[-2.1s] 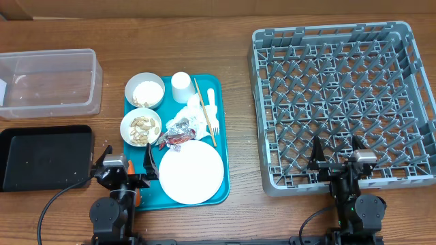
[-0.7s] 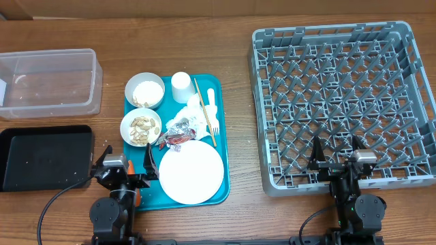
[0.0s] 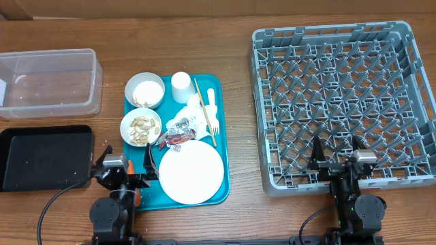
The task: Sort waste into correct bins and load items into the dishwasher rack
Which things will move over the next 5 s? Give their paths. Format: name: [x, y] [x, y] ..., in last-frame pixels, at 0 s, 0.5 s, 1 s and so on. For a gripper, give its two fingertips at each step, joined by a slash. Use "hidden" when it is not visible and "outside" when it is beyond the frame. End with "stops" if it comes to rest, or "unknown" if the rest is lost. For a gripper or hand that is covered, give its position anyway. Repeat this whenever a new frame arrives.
robot's right gripper: [317, 138]/[353, 137] [317, 138]/[353, 137] [282, 163]/[304, 144] [283, 177]/[295, 150] [295, 176]/[312, 145] [303, 137]/[331, 112] [234, 123]/[267, 106] [208, 138]/[240, 125] [199, 157]/[228, 143] [199, 157]/[224, 144] [203, 158]/[221, 148]

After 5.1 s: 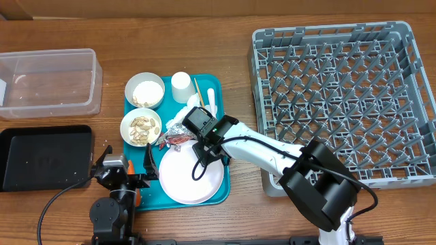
pale pink plate: [191, 172] [188, 171] [185, 169] [200, 154] [221, 135] [288, 76] [328, 52] [354, 46] [354, 56] [347, 67] [330, 73]
crumpled foil wrapper: [176, 135] [177, 134] [178, 132] [175, 136] [171, 142] stops
robot's right gripper: [204, 159]/[221, 150] [209, 156]/[216, 152] [211, 154]/[212, 154] [222, 142]/[222, 142] [255, 119]/[255, 119] [327, 73]/[328, 73] [383, 42]/[384, 42] [390, 45]/[390, 45] [386, 53]/[386, 53] [381, 56]/[383, 55] [346, 61]/[386, 59]

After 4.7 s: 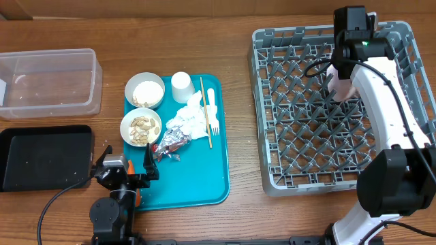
pale pink plate: [343, 71] [326, 73] [326, 73] hidden hidden hidden hidden [350, 68] stops
robot's right gripper: [365, 61]/[382, 59] [350, 30]/[394, 35] [314, 40]/[350, 43] [297, 68]/[301, 68] [298, 78]/[298, 78] [326, 78]/[326, 78] [355, 60]/[360, 60] [359, 30]/[403, 49] [410, 32]/outside [429, 43]/outside [429, 43]/outside

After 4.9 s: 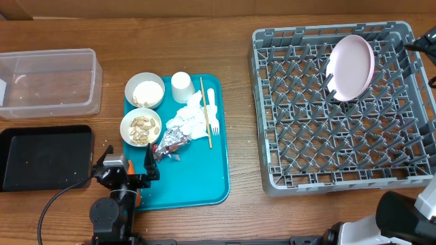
robot's left gripper: [112, 146]/[148, 145] [130, 145]/[160, 146] [123, 132]/[158, 126] [134, 124]/[165, 116] [146, 130]/[177, 126] [144, 126]/[175, 122] [153, 126]/[176, 124] [150, 124]/[172, 123] [152, 127]/[173, 127] [155, 127]/[170, 127] [158, 124]/[165, 124]

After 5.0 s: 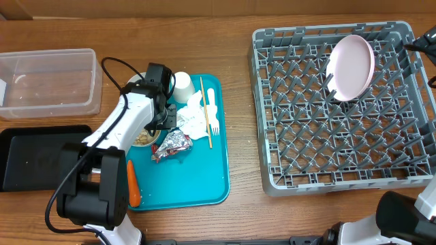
white peanut bowl: [141, 127] [141, 127] [141, 127] [141, 127] [141, 127] [141, 127] [140, 126] [134, 125] [112, 128] [85, 135] [64, 139]
peanuts: [142, 129] [142, 129] [142, 129] [142, 129] [142, 129] [142, 129] [141, 129] [134, 127] [113, 129] [85, 136] [61, 140]
robot's left gripper: [158, 124]/[165, 124] [159, 124]/[164, 124] [158, 125]/[164, 124] [158, 125]/[164, 124] [158, 125]/[165, 124] [161, 125]/[162, 125] [159, 127]/[159, 127] [156, 117]/[156, 117] [125, 117]/[125, 116] [99, 118]/[99, 118] [65, 123]/[65, 123]

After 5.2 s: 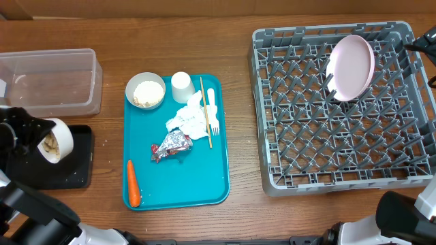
white peanut bowl: [55, 140] [51, 137] [61, 136] [56, 141] [51, 142] [46, 140] [45, 138] [45, 136] stops
peanuts: [50, 142] [46, 142] [57, 143] [55, 149] [53, 156] [51, 165] stops
robot's left gripper: [54, 123]/[54, 123] [46, 123]/[46, 123] [54, 123]/[54, 123] [54, 122]/[54, 122] [38, 136]/[38, 135] [36, 131]/[36, 131] [36, 132]/[36, 132] [37, 132]/[37, 132] [33, 128]/[33, 128] stops

